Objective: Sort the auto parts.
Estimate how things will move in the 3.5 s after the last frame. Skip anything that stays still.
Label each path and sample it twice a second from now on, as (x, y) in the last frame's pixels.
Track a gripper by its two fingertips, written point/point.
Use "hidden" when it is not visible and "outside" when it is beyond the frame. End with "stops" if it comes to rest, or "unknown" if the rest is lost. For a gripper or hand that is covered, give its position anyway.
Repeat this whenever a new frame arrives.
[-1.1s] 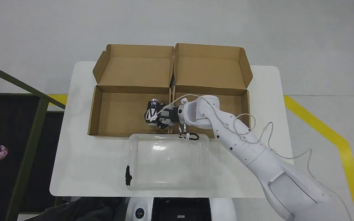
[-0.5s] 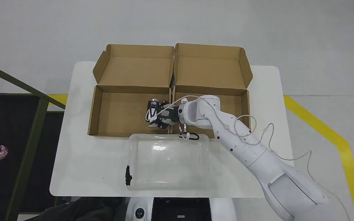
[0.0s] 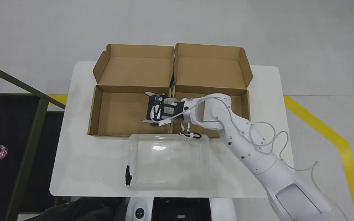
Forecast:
robot's right gripper: (144, 123)/(148, 94) (158, 123)/(167, 87) (195, 122)/(217, 84) (218, 128)/(247, 96) (233, 135)/(266, 109) (236, 140)/(268, 117) stops

